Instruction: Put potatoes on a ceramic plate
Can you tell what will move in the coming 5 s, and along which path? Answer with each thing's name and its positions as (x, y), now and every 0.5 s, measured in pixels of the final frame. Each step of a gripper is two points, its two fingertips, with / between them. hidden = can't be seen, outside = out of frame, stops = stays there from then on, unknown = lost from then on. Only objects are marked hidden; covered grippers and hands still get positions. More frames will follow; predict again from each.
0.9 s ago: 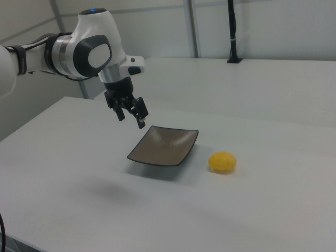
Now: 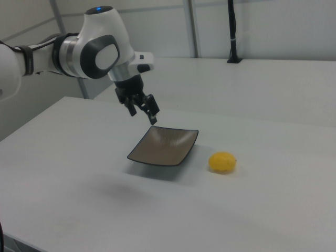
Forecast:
yellow potato: (223, 162) (223, 162) (223, 162) (223, 162) (223, 162) (224, 162) (227, 161) (224, 149) (219, 133) (200, 134) (176, 142)
gripper: (154, 123)/(135, 116) (186, 129)/(168, 120) (207, 143)/(191, 132) (219, 155)/(209, 139) (222, 164)/(214, 146) (225, 169)/(218, 152) (226, 171)/(220, 159) (230, 164)/(224, 152) (224, 142)/(218, 130) (192, 135)/(186, 125) (176, 141)/(168, 129)

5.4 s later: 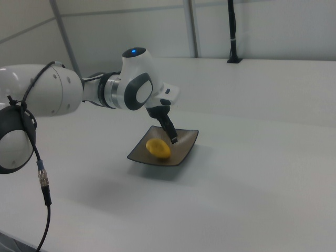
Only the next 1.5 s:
gripper: (175, 142)/(166, 129) (157, 137)/(140, 130) (140, 133)/(118, 129) (137, 133)/(115, 126)

